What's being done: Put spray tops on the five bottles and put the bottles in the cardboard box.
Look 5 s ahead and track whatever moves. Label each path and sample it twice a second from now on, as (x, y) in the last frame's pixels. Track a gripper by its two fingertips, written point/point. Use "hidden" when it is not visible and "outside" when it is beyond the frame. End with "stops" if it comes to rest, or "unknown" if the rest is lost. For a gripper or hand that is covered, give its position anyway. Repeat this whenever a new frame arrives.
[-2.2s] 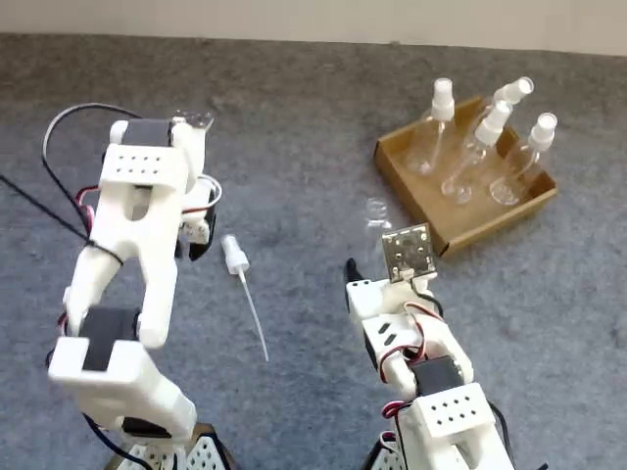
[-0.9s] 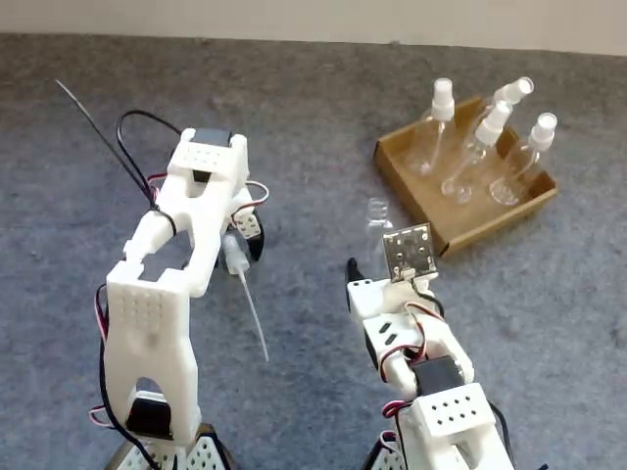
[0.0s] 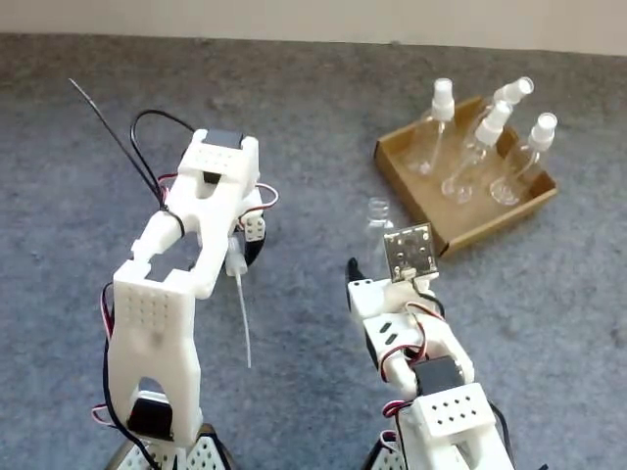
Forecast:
white spray top with tube: (237, 272) (225, 246) (193, 209) (212, 141) (237, 89) (259, 88) (254, 111) (253, 117) (270, 144) (289, 150) (308, 176)
clear plastic bottle: (378, 244) (358, 249) (334, 253) (321, 251) (313, 253) (313, 258) (313, 258) (313, 258) (323, 253) (321, 252) (333, 243)
left gripper: (225, 262)/(245, 266) (213, 232)/(235, 235) (180, 196)/(204, 197) (189, 125)/(222, 128) (207, 72)/(251, 75) (229, 73)/(278, 76) (223, 100)/(272, 98) (221, 110)/(274, 104) (240, 134)/(290, 133) (262, 141)/(309, 143) (283, 164)/(324, 168)
right gripper: (353, 258)/(402, 245) (332, 265)/(380, 248) (310, 268)/(356, 249) (294, 263)/(340, 242) (286, 263)/(331, 241) (288, 268)/(331, 247) (288, 268)/(331, 247) (288, 268)/(331, 247) (297, 263)/(340, 244) (298, 264)/(341, 242) (304, 246)/(347, 222)

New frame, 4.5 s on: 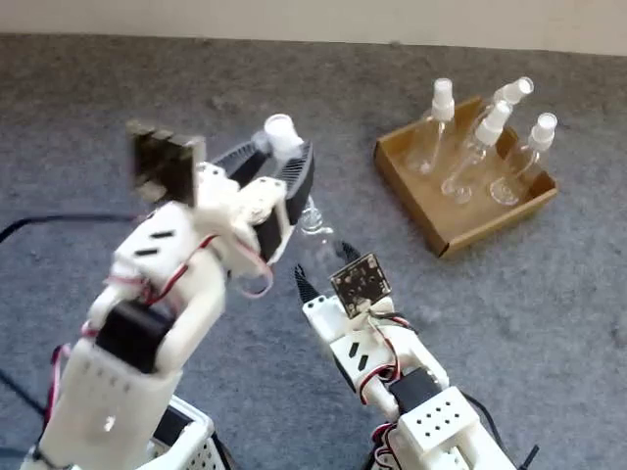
white spray top with tube: (289, 150) (308, 176) (310, 180) (313, 183) (316, 187) (321, 185) (324, 183) (314, 186) (282, 202) (273, 215) (287, 223)
clear plastic bottle: (321, 252) (333, 243) (334, 242) (334, 241) (336, 239) (338, 237) (339, 235) (331, 239) (306, 254) (297, 262) (304, 261)
left gripper: (262, 141)/(309, 143) (283, 164)/(324, 168) (287, 167)/(327, 173) (291, 170)/(330, 177) (295, 173)/(335, 181) (277, 187)/(324, 200) (257, 205)/(309, 219) (226, 208)/(271, 215) (220, 203)/(248, 205) (233, 207)/(251, 207) (248, 211)/(264, 211)
right gripper: (298, 264)/(341, 242) (304, 246)/(347, 222) (304, 245)/(348, 221) (305, 245)/(349, 220) (308, 243)/(352, 217) (310, 239)/(356, 216) (312, 236)/(359, 215) (304, 240)/(350, 219) (278, 256)/(323, 230) (267, 262)/(312, 234) (271, 259)/(317, 232)

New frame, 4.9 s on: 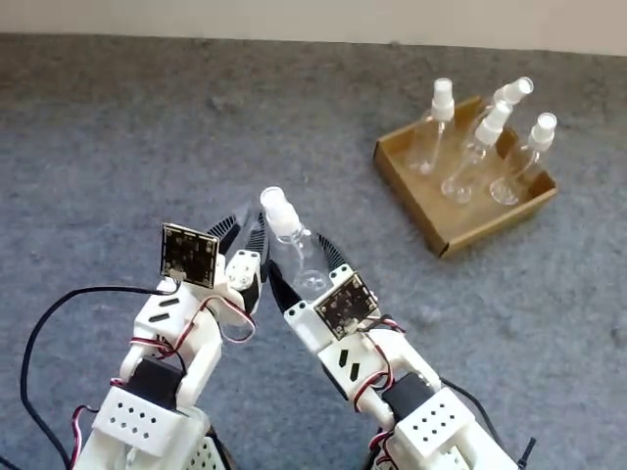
white spray top with tube: (284, 220) (298, 236) (310, 249) (310, 249) (348, 228) (418, 185) (455, 152) (461, 151) (462, 157) (462, 165) (467, 171)
clear plastic bottle: (303, 262) (307, 258) (311, 254) (311, 254) (349, 239) (410, 210) (444, 185) (452, 185) (453, 191) (453, 198) (454, 200)
left gripper: (246, 211)/(262, 211) (257, 213)/(272, 215) (266, 215)/(280, 219) (266, 215)/(280, 219) (245, 210)/(261, 212) (242, 216)/(256, 219) stops
right gripper: (269, 259)/(316, 233) (276, 255)/(319, 228) (281, 252)/(320, 223) (281, 252)/(320, 223) (320, 235)/(366, 211) (383, 197)/(434, 192) (421, 176)/(470, 178) (430, 176)/(477, 179) (433, 182)/(479, 185) (432, 193)/(479, 195) (434, 193)/(485, 196)

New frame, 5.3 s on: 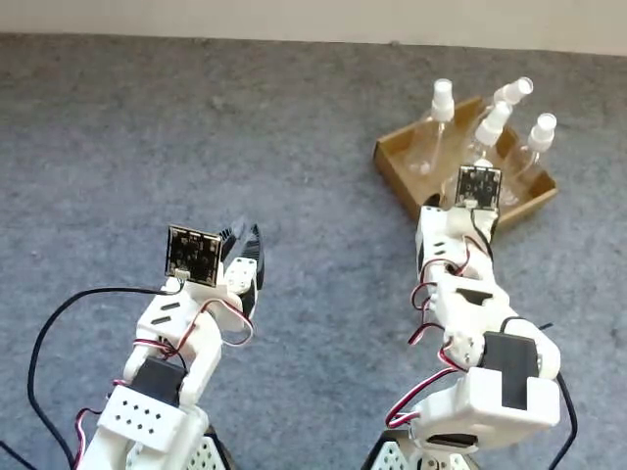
white spray top with tube: (473, 183) (473, 183) (473, 183) (477, 184) (487, 188) hidden (473, 185) stops
left gripper: (243, 219)/(256, 223) (243, 219)/(256, 223) (243, 219)/(256, 223) (243, 219)/(256, 223) (243, 220)/(256, 224) (243, 223)/(256, 227) (242, 221)/(254, 225) (239, 216)/(251, 220) (209, 208)/(222, 212) (150, 231)/(166, 236) (106, 244)/(122, 247)
right gripper: (436, 193)/(493, 198) (436, 193)/(502, 199) (436, 192)/(504, 196) (437, 193)/(519, 200) (436, 196)/(530, 202) (438, 193)/(543, 197) (456, 192)/(555, 197) (481, 209)/(545, 216) (494, 241)/(516, 242) (504, 289)/(516, 289) (485, 283)/(495, 284)

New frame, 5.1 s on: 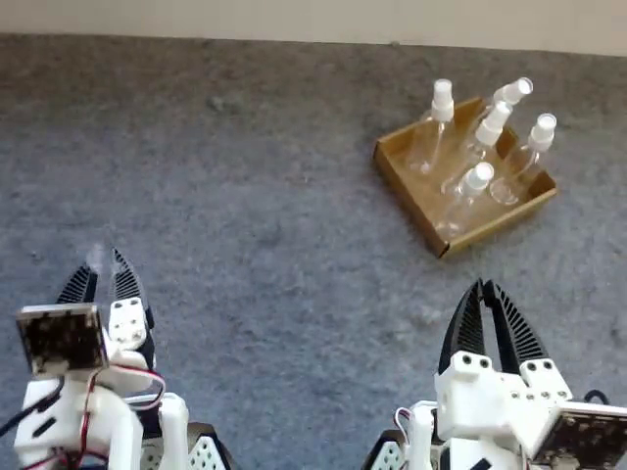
left gripper: (98, 246)/(114, 248) (143, 284)/(157, 285) (165, 310)/(178, 310) (176, 320)/(190, 321) (193, 331)/(207, 333) stops
right gripper: (480, 279)/(489, 280) (432, 299)/(443, 298) (401, 324)/(413, 322) (395, 330)/(407, 329) (398, 328)/(409, 327) stops

